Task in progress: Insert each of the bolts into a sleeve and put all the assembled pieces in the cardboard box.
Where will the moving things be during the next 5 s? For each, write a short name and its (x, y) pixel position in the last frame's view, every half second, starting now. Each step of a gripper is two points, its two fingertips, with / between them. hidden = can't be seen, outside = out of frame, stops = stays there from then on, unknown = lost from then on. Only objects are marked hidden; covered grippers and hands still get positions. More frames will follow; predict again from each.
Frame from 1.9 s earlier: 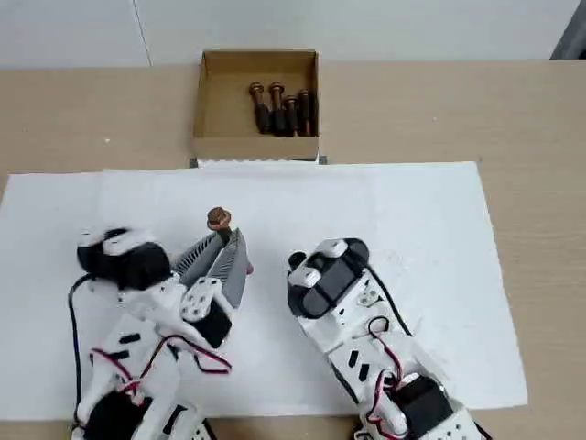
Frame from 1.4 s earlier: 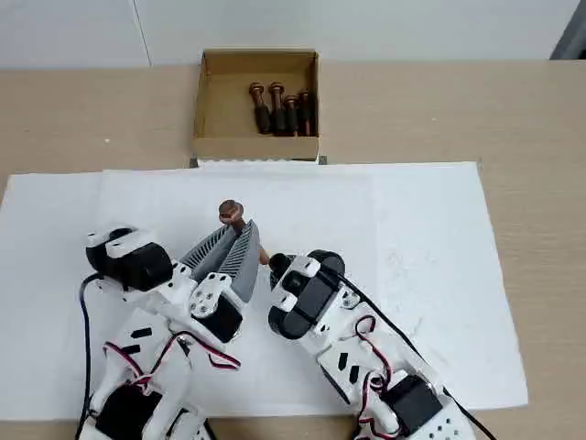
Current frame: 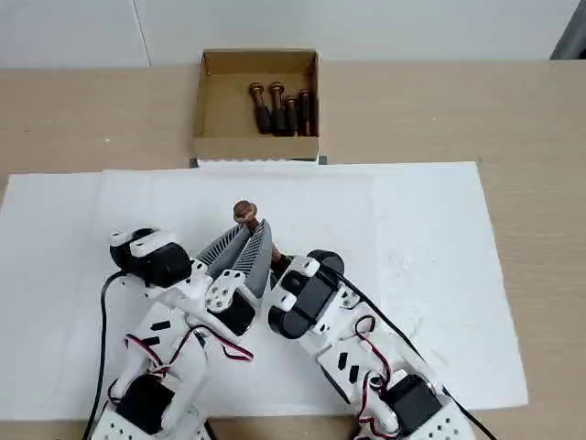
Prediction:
copper bolt: (259, 234) (268, 251) (274, 267) (280, 272) (280, 272) (310, 256) hidden hidden hidden (273, 78) (255, 91)
black sleeve: (282, 268) (281, 268) hidden hidden (280, 274) hidden hidden hidden hidden (273, 81) (255, 92)
left gripper: (244, 224)/(265, 220) (257, 242)/(276, 240) (263, 258)/(282, 258) (262, 254)/(288, 262) (240, 243)/(259, 250) (203, 241)/(212, 243) (191, 245)/(199, 247) (199, 249)/(206, 251) stops
right gripper: (272, 274)/(290, 258) (270, 273)/(287, 256) (269, 273)/(286, 257) (270, 273)/(287, 255) (270, 273)/(287, 254) (299, 259)/(319, 246) (320, 228)/(341, 218) (323, 190)/(344, 181) (287, 111)/(307, 104) (264, 89)/(284, 82) (245, 99)/(264, 93)

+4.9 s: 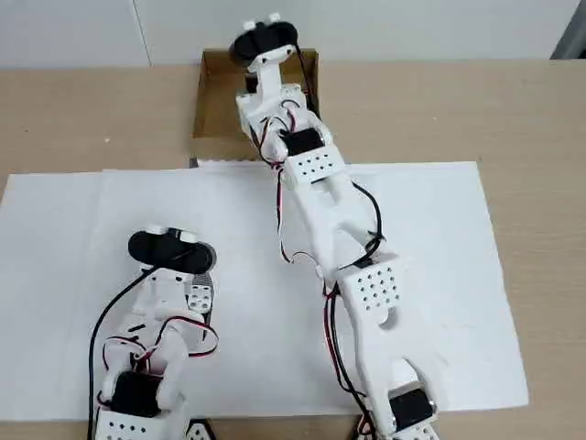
copper bolt: (255, 91) hidden (233, 112) (214, 113) (210, 114) stops
black sleeve: (255, 92) hidden hidden (209, 116) stops
right gripper: (246, 98)/(266, 92) (238, 103)/(257, 96) (230, 105)/(256, 95) (232, 93)/(262, 82) (250, 90)/(281, 78) (338, 87)/(373, 78) (422, 101)/(460, 96) (420, 179)/(456, 176) (402, 222)/(430, 219) (386, 245)/(408, 243) (377, 261)/(394, 258)

